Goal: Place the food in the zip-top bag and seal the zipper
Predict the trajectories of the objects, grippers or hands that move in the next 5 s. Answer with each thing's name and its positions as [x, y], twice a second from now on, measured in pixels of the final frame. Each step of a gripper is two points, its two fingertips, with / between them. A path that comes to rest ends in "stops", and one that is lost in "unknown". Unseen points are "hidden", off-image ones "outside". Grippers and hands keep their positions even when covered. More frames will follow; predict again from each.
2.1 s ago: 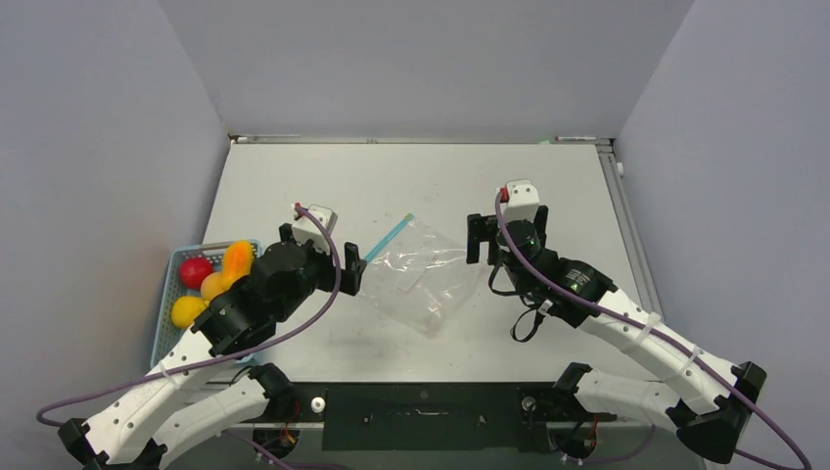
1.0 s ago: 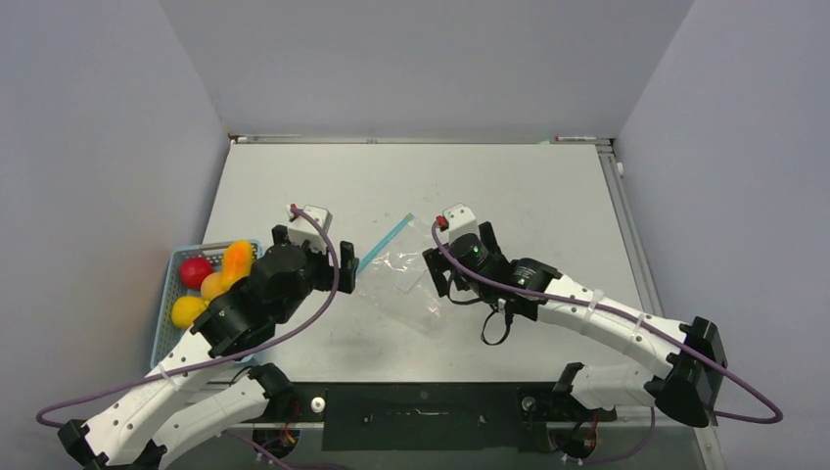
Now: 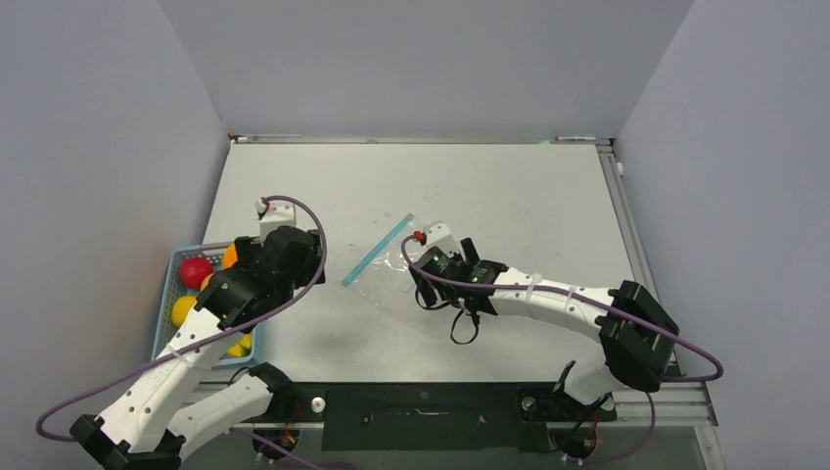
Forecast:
blue basket of toy fruit: [211, 304] [211, 304] [211, 304] [211, 304] [212, 303] [219, 301] [242, 289] [265, 265] [295, 248] [318, 240] [320, 241]
left gripper: [324, 256]/[259, 258] [303, 262]/[241, 258] [295, 265]/[239, 262] [287, 270]/[241, 268] [279, 274]/[251, 272] [280, 270]/[265, 269] [298, 257]/[283, 258] [321, 241]/[306, 241] [350, 232]/[335, 230] [371, 231]/[355, 228] [374, 233]/[355, 229]
right gripper: [424, 293]/[468, 260] [426, 296]/[471, 262] [429, 303]/[476, 265] [429, 308]/[474, 267] [428, 309]/[473, 267] [429, 310]/[474, 268] [431, 312]/[477, 269] [436, 312]/[482, 271] [440, 313]/[488, 273] stops

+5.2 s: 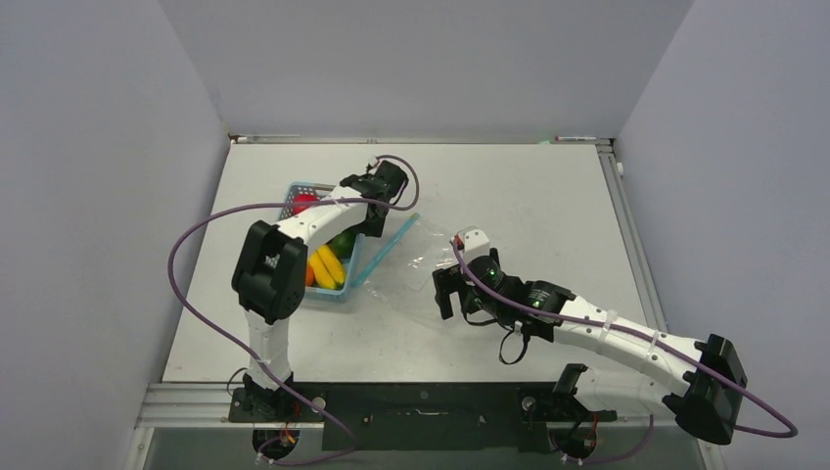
clear zip-top bag with blue zipper: [424, 274] [424, 274] [424, 274] [424, 274] [424, 274] [424, 274] [426, 272] [434, 264] [443, 256] [451, 251] [449, 242]
left gripper: [376, 234]/[355, 230] [381, 236]/[343, 230] [383, 239]/[331, 232] [381, 247]/[325, 237] [377, 258]/[321, 243] [373, 268]/[318, 249] [373, 270]/[318, 251] [372, 269]/[318, 251] [367, 264]/[323, 246] [361, 256]/[335, 233] [358, 250]/[331, 221]
right gripper: [444, 313]/[494, 274] [443, 306]/[495, 274] [441, 299]/[495, 274] [441, 290]/[489, 272] [440, 282]/[479, 269] [440, 273]/[469, 267] [444, 263]/[455, 262] [457, 255]/[464, 254] [470, 253]/[475, 251] [478, 246]/[481, 242] [477, 229]/[479, 225]

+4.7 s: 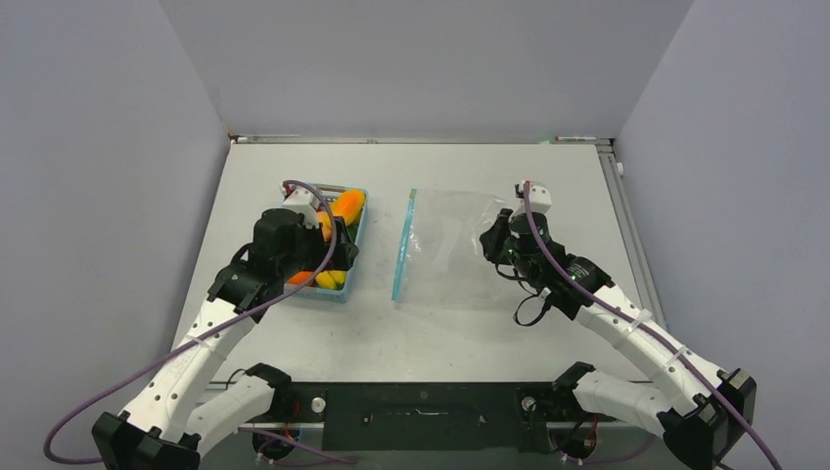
clear zip-top bag with blue zipper: [454, 249] [445, 236] [438, 227] [433, 227] [429, 227] [427, 232] [430, 234] [427, 236] [423, 242] [416, 254] [418, 254]
left gripper: [358, 252]/[340, 226] [358, 249]/[326, 218] [358, 252]/[317, 223] [360, 249]/[315, 227] [361, 248]/[319, 230] [359, 247]/[328, 235] [359, 248]/[340, 241] [358, 249]/[351, 246] [368, 260]/[365, 256] [374, 265]/[371, 262] [373, 271]/[371, 268]
right gripper: [480, 240]/[482, 236] [475, 221]/[476, 217] [471, 210]/[472, 208] [468, 209]/[470, 206] [467, 209]/[468, 206] [466, 213]/[467, 210] [471, 214]/[472, 212] [470, 215]/[471, 213] [467, 219]/[468, 217] [463, 226]/[465, 224] [465, 226]/[466, 222]

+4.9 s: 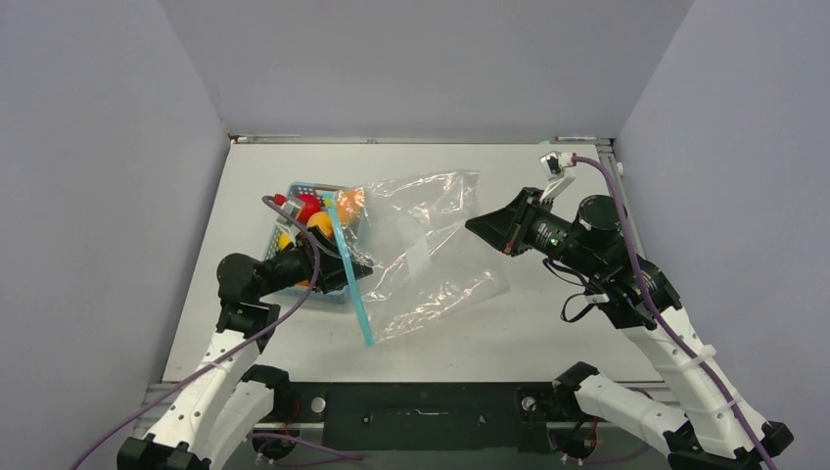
clear zip-top bag with blue zipper: [418, 254] [422, 251] [424, 250] [391, 256] [380, 266] [397, 278] [406, 285] [409, 286] [411, 290] [401, 284] [393, 278]
left gripper: [373, 271]/[371, 267] [372, 272]/[370, 268] [371, 268]/[369, 264] [367, 258]/[364, 254] [376, 258]/[374, 254] [397, 266]/[394, 262] [408, 269]/[405, 266] [412, 269]/[409, 266] [409, 268]/[406, 264] [405, 265]/[402, 261] [400, 263]/[397, 259]
right gripper: [464, 226]/[466, 222] [467, 223]/[469, 220] [470, 225]/[471, 220] [480, 242]/[468, 228] [473, 257]/[453, 238] [452, 267]/[430, 249] [435, 270]/[412, 253] [425, 269]/[404, 253] [422, 268]/[405, 252] [419, 268]/[409, 256] [419, 268]/[415, 262]

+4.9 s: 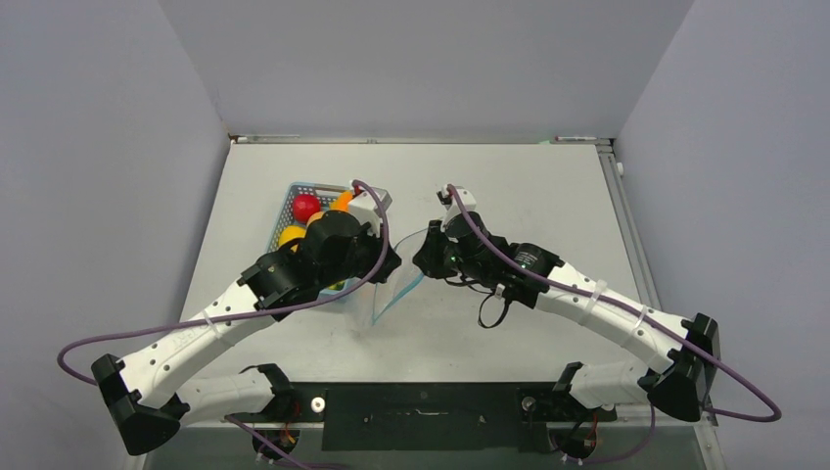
clear zip-top bag with blue zipper: [393, 278] [393, 279] [406, 288] [408, 282] [410, 275] [394, 261] [356, 248] [323, 236] [305, 235] [298, 244] [288, 251]
left gripper: [401, 264]/[398, 260] [392, 261]/[389, 257] [396, 269]/[393, 265] [392, 263]/[389, 259] [388, 257]/[385, 253] [368, 251]/[365, 247] [334, 247]/[332, 243] [305, 244]/[303, 240] [293, 241]/[290, 237] [301, 239]/[298, 235] [303, 238]/[301, 234]
right gripper: [418, 267]/[414, 261] [427, 275]/[424, 270] [456, 294]/[455, 289] [456, 287]/[455, 281] [456, 278]/[455, 273] [442, 266]/[441, 260] [403, 250]/[401, 245] [364, 235]/[361, 229] [337, 226]/[332, 219] [345, 228]/[329, 212] [359, 232]/[337, 210]

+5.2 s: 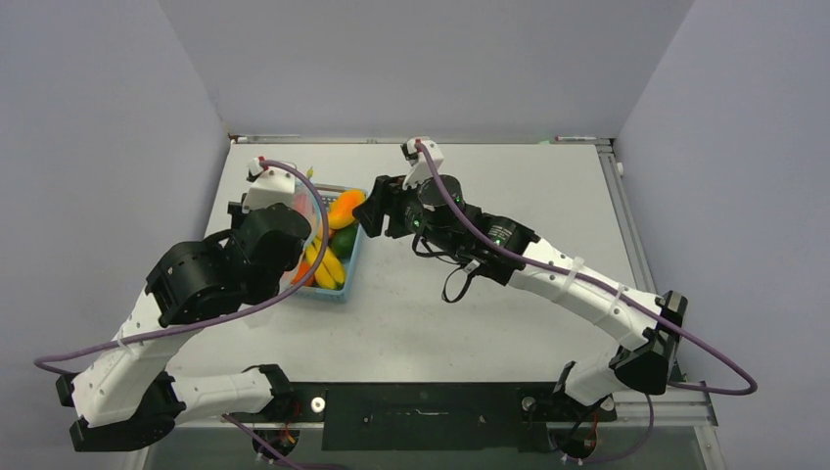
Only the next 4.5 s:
blue basket of toy fruit: [322, 241] [322, 241] [322, 241] [321, 243] [330, 245] [359, 241] [395, 240] [431, 240] [440, 240] [440, 240]
clear zip-top bag with blue zipper: [281, 251] [271, 248] [262, 249] [263, 252] [265, 253] [272, 251] [288, 250] [306, 249] stops
left gripper: [300, 238]/[297, 234] [280, 238]/[278, 234] [266, 240]/[263, 236] [264, 242]/[262, 238] [265, 242]/[263, 238] [274, 240]/[271, 237] [293, 238]/[290, 234] [314, 236]/[311, 232] stops
right gripper: [371, 236]/[353, 213] [359, 251]/[353, 226] [344, 253]/[363, 241] [344, 251]/[361, 250] [363, 248]/[373, 248] [397, 239]/[406, 237] [434, 237]/[443, 235] [469, 235]/[479, 234] [457, 239]/[476, 234] [429, 245]/[461, 235]

